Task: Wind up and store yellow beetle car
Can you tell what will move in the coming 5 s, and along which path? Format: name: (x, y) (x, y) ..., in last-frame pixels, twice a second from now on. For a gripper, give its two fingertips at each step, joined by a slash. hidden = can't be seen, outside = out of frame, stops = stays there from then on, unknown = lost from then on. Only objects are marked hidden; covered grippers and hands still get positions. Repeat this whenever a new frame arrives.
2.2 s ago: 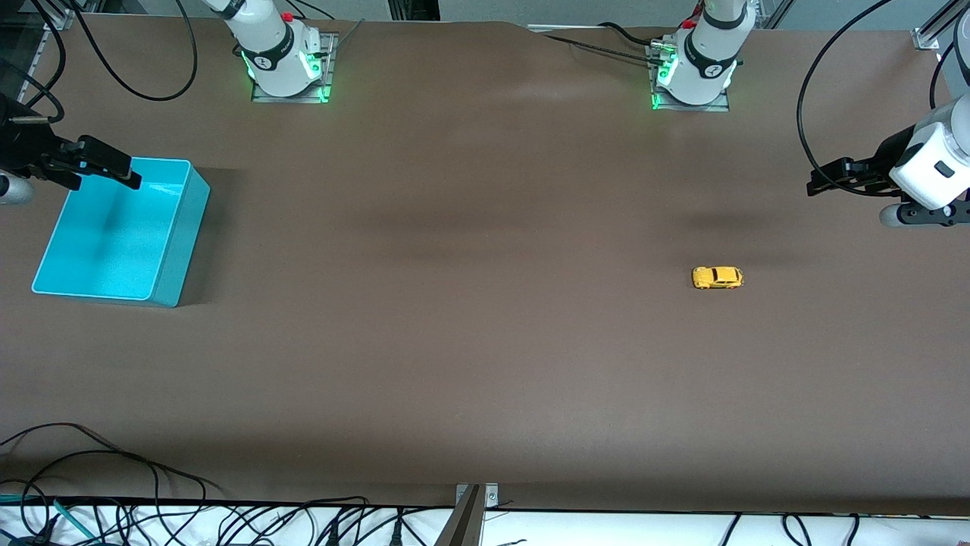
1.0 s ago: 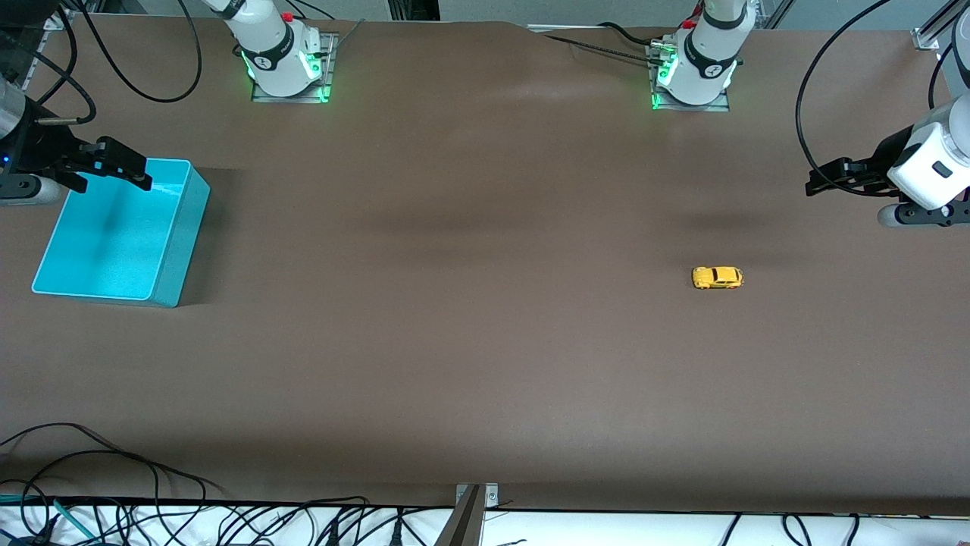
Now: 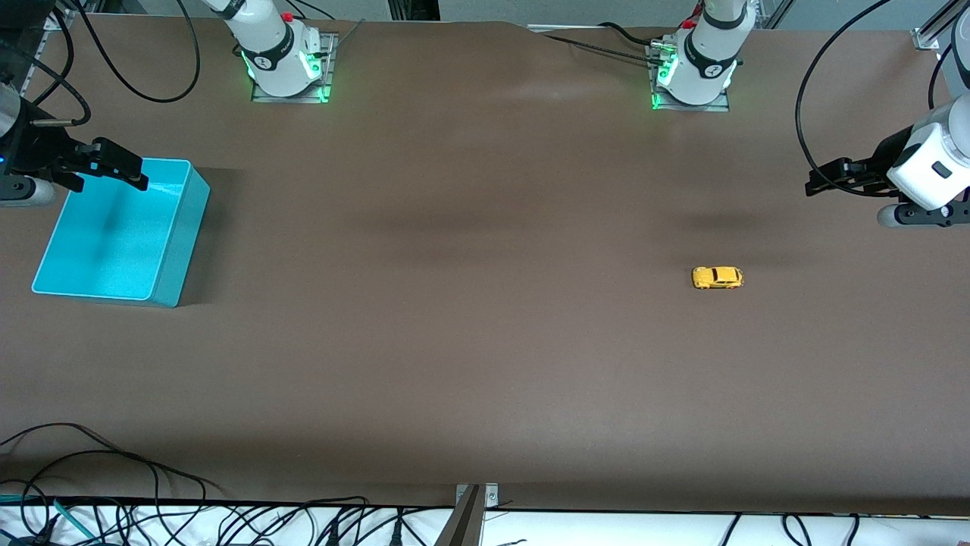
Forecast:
robot's left gripper: (809, 189)/(862, 188) (809, 189)/(862, 189) (809, 189)/(862, 189) (792, 220)/(840, 212) (769, 271)/(802, 243) (757, 291)/(775, 253) (745, 295)/(756, 255) (717, 295)/(726, 256) stops

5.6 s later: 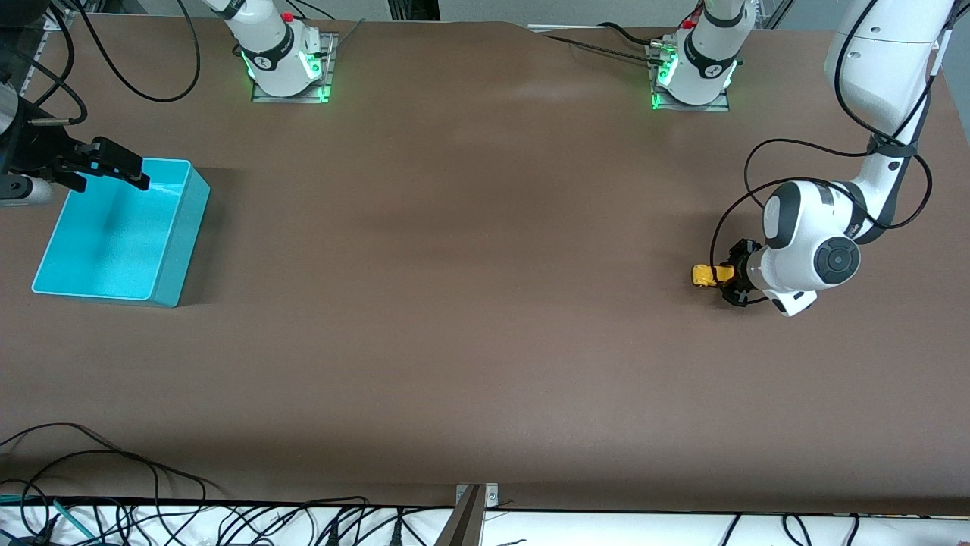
yellow beetle toy car: (717, 276) (694, 279) (679, 282) (697, 283) (724, 284) (745, 285) (751, 286) (744, 284) (676, 279) (501, 266) (325, 252)
robot's left gripper: (718, 285)/(721, 267) (699, 288)/(701, 269) (680, 291)/(681, 273) (687, 292)/(688, 274) (729, 295)/(730, 277) (752, 296)/(753, 278) (754, 296)/(756, 278) (752, 300)/(754, 275) (753, 306)/(756, 269) (748, 308)/(757, 271) (769, 306)/(792, 271)

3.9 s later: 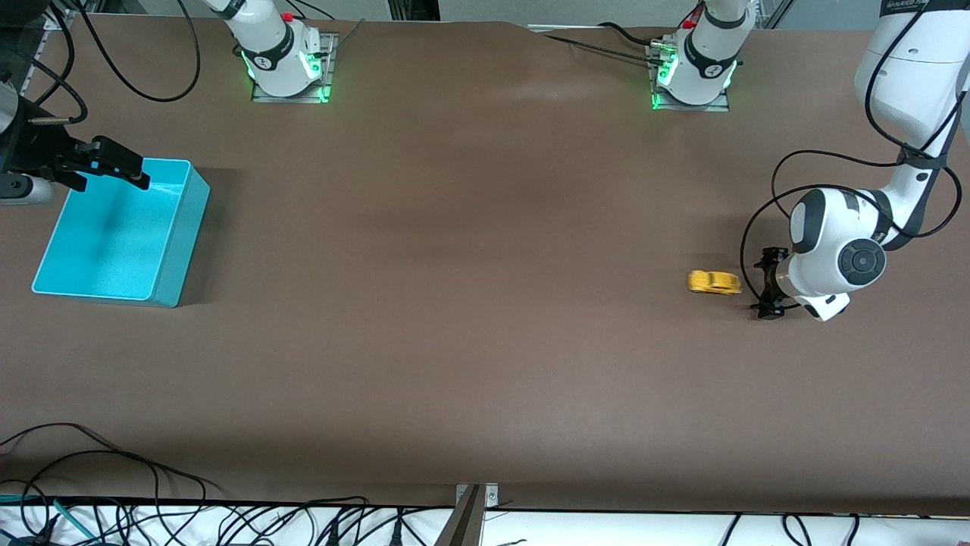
yellow beetle toy car: (715, 282) (540, 269) (364, 255) (252, 248) (224, 247) stops
robot's left gripper: (753, 306)/(756, 269) (748, 309)/(754, 271) (762, 307)/(781, 270) (772, 301)/(806, 273) (768, 293)/(812, 276) (766, 276)/(816, 269) (773, 254)/(826, 249) stops
robot's right gripper: (87, 186)/(144, 183) (87, 186)/(144, 183) (87, 185)/(144, 183) (87, 185)/(144, 183) (87, 185)/(144, 182) (87, 185)/(144, 182) (83, 185)/(140, 183) (78, 189)/(134, 189) (82, 194)/(137, 195) (107, 211)/(158, 212) (135, 223)/(182, 224)

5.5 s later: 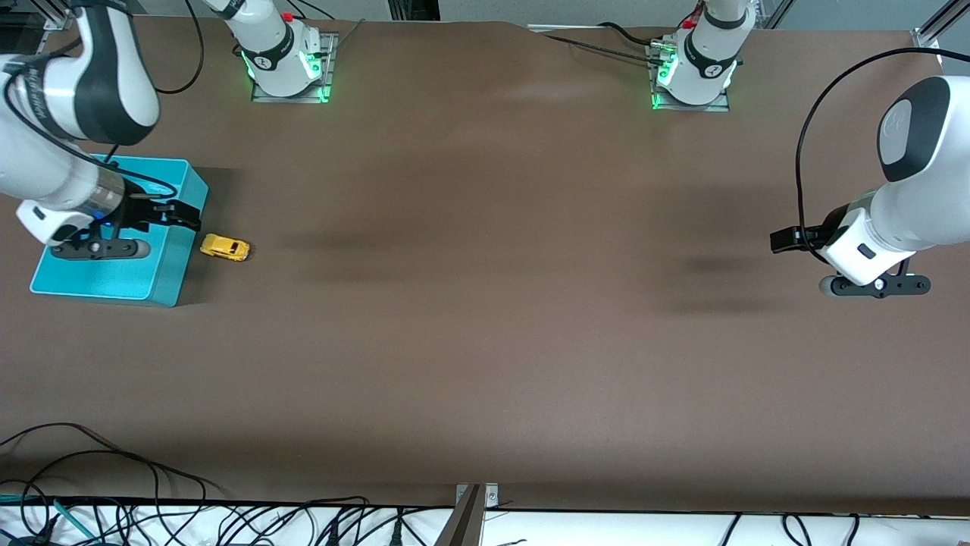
yellow beetle toy car: (224, 247) (224, 247) (224, 247) (224, 247) (224, 247) (225, 247) (225, 246) (226, 244) (221, 241) (201, 246) (187, 241)
robot's right gripper: (149, 227)/(195, 226) (177, 231)/(221, 228) (193, 222)/(234, 226) (205, 210)/(238, 229) (207, 211)/(226, 242) (210, 219)/(212, 256) (216, 218)/(218, 254) (219, 220)/(220, 254) (218, 232)/(219, 249) (196, 239)/(194, 257) (183, 236)/(182, 254)

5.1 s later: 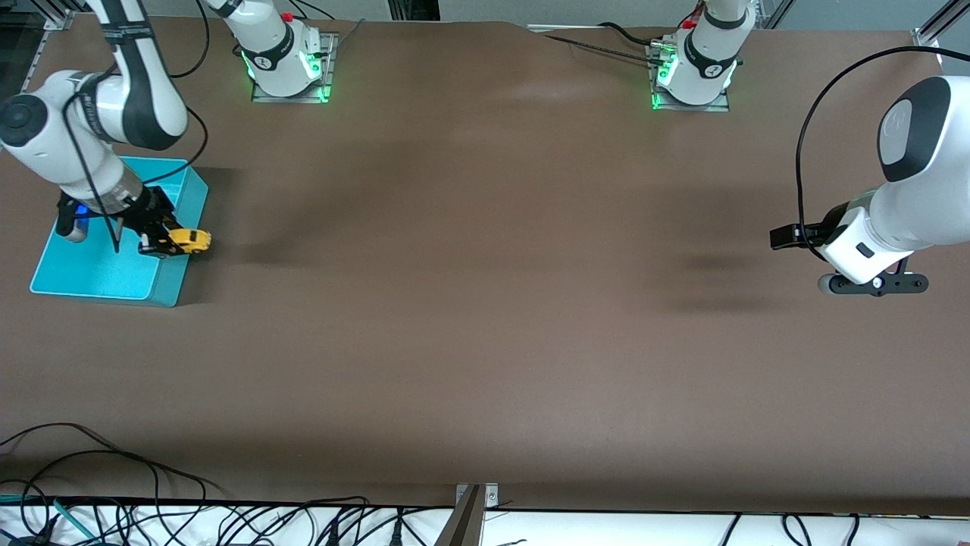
yellow beetle toy car: (185, 240) (137, 209) (123, 198) (140, 202) (150, 202) stops
robot's right gripper: (179, 233)/(178, 251) (124, 203)/(129, 221) (113, 194)/(121, 210) (134, 195)/(143, 211) (125, 191)/(144, 224) (117, 185)/(140, 219) (101, 186)/(124, 222) (85, 180)/(110, 219) (57, 157)/(93, 185) (36, 151)/(86, 166) (91, 160)/(145, 169)

